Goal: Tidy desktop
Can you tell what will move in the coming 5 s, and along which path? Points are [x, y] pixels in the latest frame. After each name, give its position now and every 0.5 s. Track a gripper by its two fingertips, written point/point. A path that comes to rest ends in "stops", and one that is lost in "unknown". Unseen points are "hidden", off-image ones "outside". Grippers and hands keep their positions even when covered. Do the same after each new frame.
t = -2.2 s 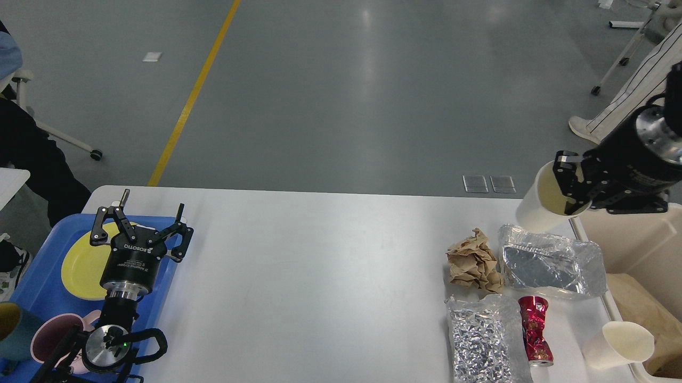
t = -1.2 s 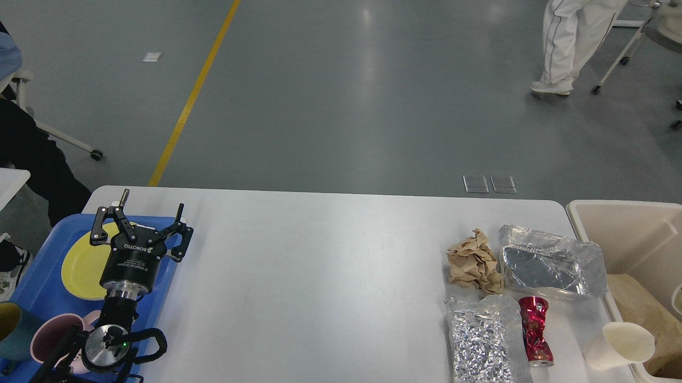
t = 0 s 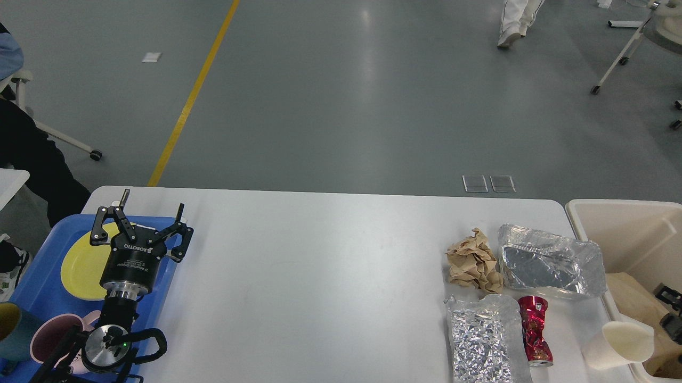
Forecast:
robot's right gripper: [676, 298]/outside [646, 252]/outside [542, 214]/[602, 224] [488, 189]/[555, 198] [506, 240]/[567, 256] [526, 290]/[578, 316] [479, 324]/[528, 346] [422, 323]/[467, 333] [413, 333]/[457, 341] [417, 344]/[449, 348] [426, 342]/[456, 345]

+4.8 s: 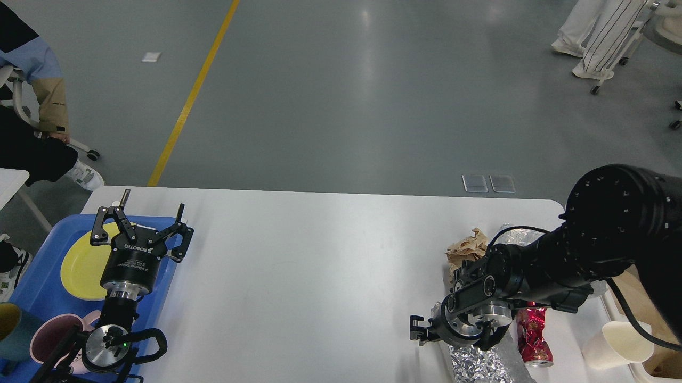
crinkled silver foil bag: [482, 345] [481, 345] [476, 346] [472, 332] [516, 281] [603, 227] [676, 242] [672, 283] [661, 316] [661, 328] [643, 303]
robot's right gripper: [424, 342]/[455, 345] [437, 349]/[445, 350] [442, 352]/[442, 352] [432, 332]/[432, 332] [467, 232]/[467, 232] [563, 186]/[563, 186] outside outside [675, 269]/[675, 269] [656, 262]/outside [653, 257]/outside

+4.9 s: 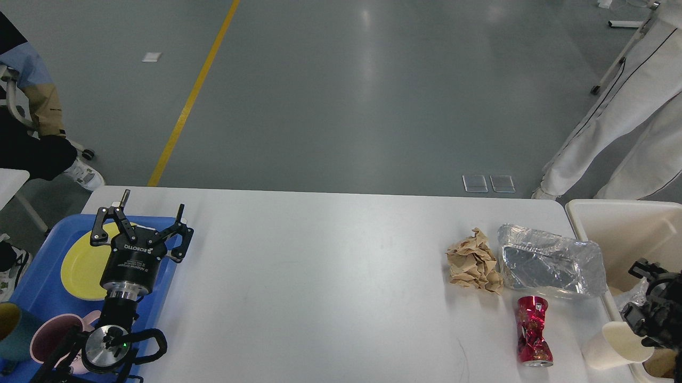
crinkled silver foil bag: [646, 307] [630, 285] [636, 296] [636, 296] [636, 296] [636, 296] [636, 296] hidden hidden hidden hidden
smooth silver foil bag: [552, 263] [552, 263] [552, 263] [552, 263] [552, 263] [552, 263] [552, 263] [550, 263] [546, 261] [542, 261] [532, 257]
crushed red can: [535, 331] [535, 331] [535, 331] [535, 331] [535, 331] [535, 331] [535, 331] [535, 331] [535, 331] [535, 331] [544, 348]
robot's right gripper: [655, 263]/outside [620, 219]/[672, 238] [528, 209]/[587, 213] [523, 219]/[585, 226] [519, 217]/[560, 244] [551, 254]/[577, 288] [553, 261]/[578, 295] [550, 276]/[569, 308] [559, 281]/[568, 296] [559, 281]/[568, 296] [557, 288]/[557, 288]

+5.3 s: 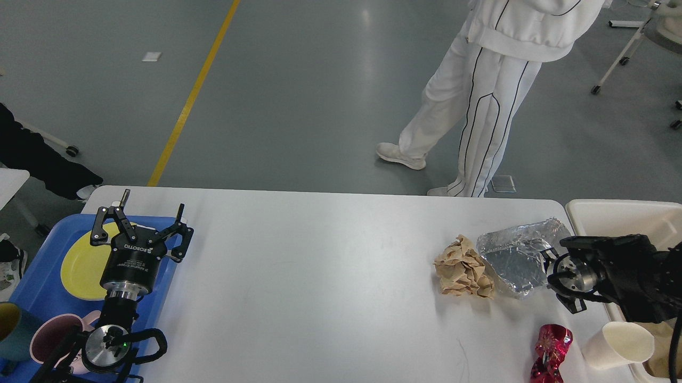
smooth silver foil bag: [526, 255] [535, 211] [533, 191] [593, 185] [640, 212] [661, 266] [659, 291] [663, 314] [654, 315] [648, 306] [648, 306]
crushed red can: [550, 359] [540, 354] stops
robot's right gripper: [553, 285]/[553, 285] [578, 233]/[578, 233] [569, 190]/[569, 190] [604, 179]/[604, 179] outside outside outside outside outside [668, 252]/outside [572, 194]/[627, 202]

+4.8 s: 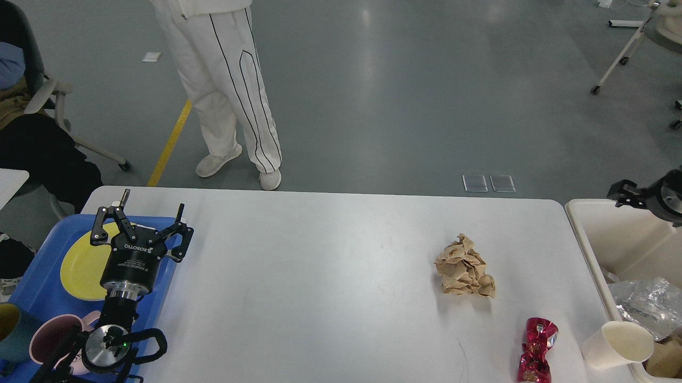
white paper cup: [619, 346] [619, 346] [619, 346] [619, 346] [619, 346] [619, 346] [619, 346] [620, 345] [621, 343] [625, 311] [625, 243]
robot's right gripper: [616, 201]/[669, 218] [525, 212]/[585, 216] [539, 244]/[610, 251] [564, 257]/[630, 272] [620, 309]/[677, 338] [607, 307]/[656, 339] [591, 314]/[633, 343] [599, 333]/[600, 334] [599, 337]/[599, 337] [602, 304]/[602, 304] [596, 227]/[596, 227]

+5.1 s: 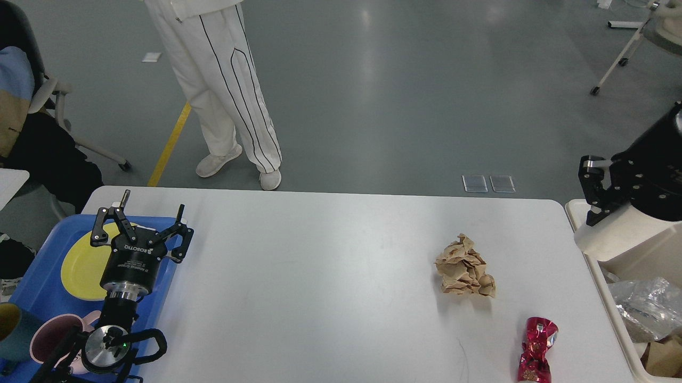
white paper cup: [624, 226] [673, 209] hidden hidden hidden hidden hidden [655, 359] stops
robot's right gripper: [593, 222]/[593, 222] [660, 193]/[660, 193] outside outside outside [650, 318]/outside [649, 305]/outside [656, 277]/outside [564, 237]/[624, 242] [485, 227]/[551, 225] [496, 220]/[563, 225]

